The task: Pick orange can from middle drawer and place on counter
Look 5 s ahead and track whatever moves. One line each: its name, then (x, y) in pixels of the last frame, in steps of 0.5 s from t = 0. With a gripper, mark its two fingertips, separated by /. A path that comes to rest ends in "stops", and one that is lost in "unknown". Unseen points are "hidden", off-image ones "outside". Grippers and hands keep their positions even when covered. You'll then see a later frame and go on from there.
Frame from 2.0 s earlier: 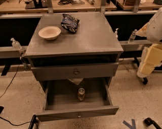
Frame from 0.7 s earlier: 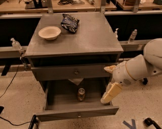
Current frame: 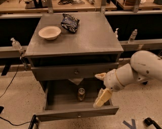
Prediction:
robot gripper: (95, 106)/(95, 76) (88, 113)/(92, 84) (82, 120)/(88, 92) (84, 116)/(90, 89) (89, 108)/(96, 82) (89, 100)/(97, 79) (87, 98)/(96, 79) (84, 99)/(92, 79) (81, 99)/(88, 79) (78, 96)/(82, 83) (78, 95)/(80, 86)

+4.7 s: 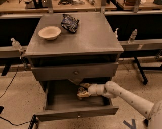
orange can: (81, 93) (81, 94) (81, 96) (84, 98) (94, 94) (105, 80) (109, 55) (106, 36) (99, 29) (97, 30) (98, 32)
robot gripper: (78, 95)/(80, 85) (78, 95)/(80, 86) (79, 97)/(80, 88) (81, 101)/(82, 89) (90, 97)/(91, 84) (101, 82)/(103, 68) (105, 53)/(107, 41) (103, 31)/(105, 22) (96, 24)/(99, 17) (94, 25)/(98, 19) (94, 29)/(99, 21)

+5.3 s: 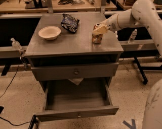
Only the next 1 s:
robot gripper: (93, 33)/(100, 23) (93, 34)/(104, 18) (94, 35)/(108, 13)

